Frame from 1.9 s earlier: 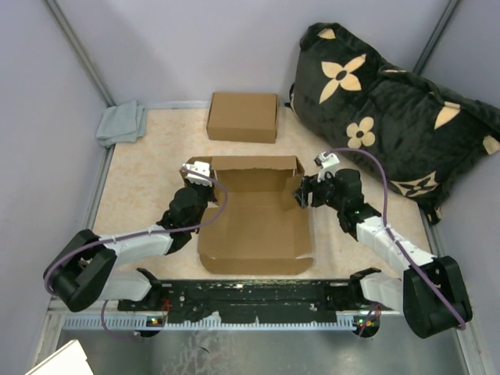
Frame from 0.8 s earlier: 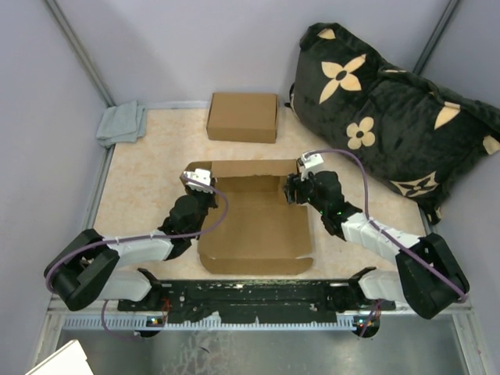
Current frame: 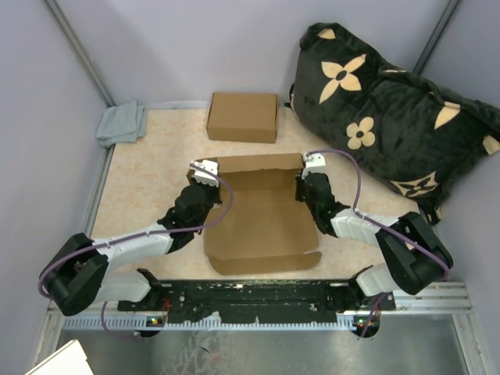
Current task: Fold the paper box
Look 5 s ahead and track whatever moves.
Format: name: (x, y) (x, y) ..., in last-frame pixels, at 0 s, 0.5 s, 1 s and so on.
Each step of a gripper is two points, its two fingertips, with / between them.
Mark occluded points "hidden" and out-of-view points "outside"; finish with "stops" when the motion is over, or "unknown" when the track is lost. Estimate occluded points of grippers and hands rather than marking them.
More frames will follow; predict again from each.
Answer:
brown foldable paper box: (257, 213) (263, 215) (264, 216) (266, 219) (271, 222) (270, 223) (268, 223) (263, 223) (259, 228) (255, 230) (252, 228)
robot's left gripper: (218, 175)/(218, 175) (184, 167)/(207, 166) (166, 186)/(181, 180) (185, 189)/(199, 189) (200, 190)/(211, 195) (204, 196)/(214, 202) (217, 190)/(226, 195) (220, 185)/(230, 187) (221, 183)/(221, 183) (211, 189)/(218, 189) (193, 180)/(205, 179)
robot's right gripper: (299, 181)/(299, 181) (305, 184)/(305, 184) (309, 178)/(310, 178) (302, 184)/(303, 184) (302, 183)/(302, 183) (301, 183)/(301, 183) (301, 183)/(301, 182) (302, 188)/(302, 188) (302, 196)/(302, 196) (285, 190)/(304, 191) (288, 144)/(311, 144)

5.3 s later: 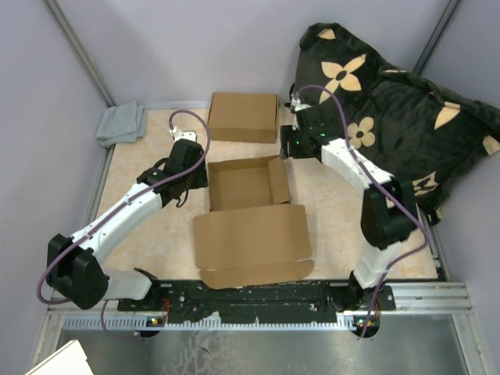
brown foldable paper box: (251, 226) (254, 226) (251, 231) (248, 235) (247, 235) (246, 232) (243, 224) (226, 201) (216, 209) stops
robot's left gripper: (191, 178)/(204, 177) (198, 195)/(208, 194) (193, 182)/(204, 181) (186, 188)/(197, 188) (180, 190)/(192, 189) (180, 197)/(192, 196) (182, 200)/(194, 199) (183, 192)/(195, 191) (182, 197)/(195, 195) (155, 193)/(171, 184) (152, 202)/(167, 191)
robot's right gripper: (281, 155)/(297, 154) (279, 177)/(285, 176) (289, 183)/(290, 183) (280, 203)/(307, 204) (256, 155)/(268, 148) (256, 178)/(267, 168) (260, 167)/(262, 166) (269, 221)/(278, 220) (262, 187)/(281, 182) (261, 161)/(277, 162) (251, 162)/(263, 163)

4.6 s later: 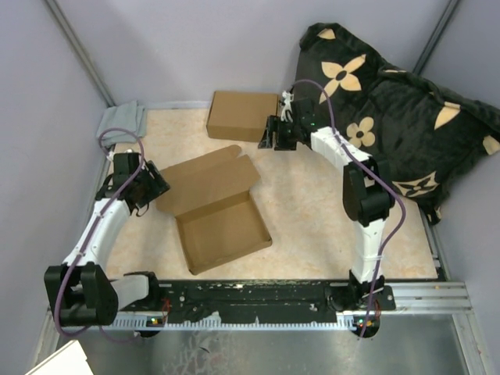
brown foldable paper box: (216, 209) (216, 209) (220, 211) (230, 216) (243, 213) (237, 196) (237, 193) (243, 186) (245, 185) (242, 181) (240, 184)
robot's left gripper: (154, 196)/(169, 186) (153, 204)/(167, 194) (166, 206)/(178, 198) (179, 199)/(182, 197) (200, 178)/(200, 178) (194, 160)/(194, 160) (195, 157)/(195, 157) (189, 152)/(197, 153) (184, 154)/(193, 155) (193, 155)/(193, 155) (194, 156)/(194, 156)
robot's right gripper: (258, 148)/(273, 149) (250, 165)/(261, 166) (248, 175)/(249, 175) (266, 186)/(267, 186) (275, 187)/(286, 186) (283, 161)/(295, 159) (287, 167)/(287, 167) (286, 150)/(286, 149) (286, 149)/(286, 149) (281, 165)/(300, 160) (275, 208)/(286, 205)

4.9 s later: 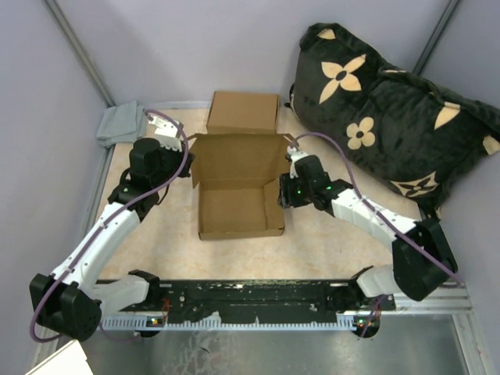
robot's right gripper: (279, 201)/(289, 199) (278, 211)/(280, 210) (277, 207)/(283, 205) (280, 185)/(297, 184) (278, 182)/(291, 179) (278, 205)/(281, 204) (281, 200)/(282, 200) (275, 190)/(288, 188) (296, 158)/(313, 156) (285, 143)/(293, 141) (283, 149)/(284, 149)

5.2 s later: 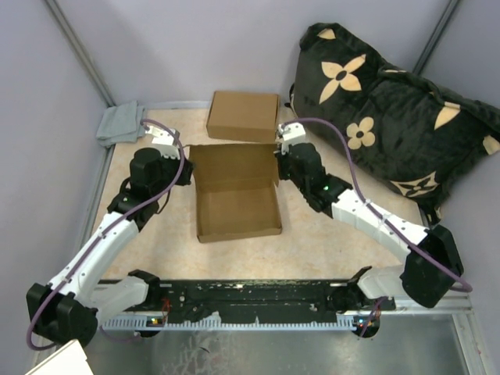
robot's left gripper: (194, 164)/(194, 164) (192, 180)/(197, 181) (195, 189)/(200, 189) (195, 182)/(199, 182) (185, 180)/(193, 179) (180, 163)/(191, 162) (188, 159)/(188, 159) (193, 162)/(193, 162) (193, 170)/(193, 170) stops
robot's right gripper: (278, 158)/(279, 158) (283, 172)/(283, 172) (290, 172)/(290, 172) (281, 153)/(281, 153) (280, 158)/(281, 158) (281, 157)/(281, 157) (280, 156)/(280, 156) (275, 156)/(275, 156) stops

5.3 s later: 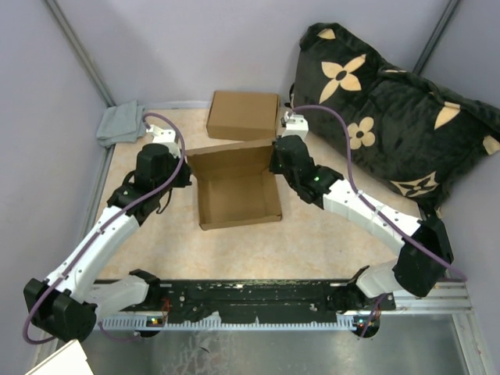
brown foldable paper box: (236, 183) (239, 191) (243, 195) (243, 197) (246, 197) (245, 190) (245, 190) (245, 190) (244, 193) (242, 198) (242, 199)
robot's left gripper: (191, 169)/(191, 169) (192, 182)/(193, 182) (184, 208)/(193, 207) (189, 208)/(199, 205) (195, 207)/(207, 203) (207, 187)/(218, 185) (192, 184)/(209, 180) (199, 200)/(215, 198) (205, 206)/(220, 204) (193, 216)/(210, 213) (196, 223)/(212, 221)
robot's right gripper: (272, 155)/(272, 155) (274, 180)/(274, 179) (289, 211)/(303, 210) (291, 206)/(313, 206) (277, 186)/(297, 185) (270, 181)/(287, 180) (286, 167)/(306, 169) (274, 205)/(298, 203) (268, 218)/(290, 213) (270, 220)/(292, 215) (272, 222)/(293, 217)

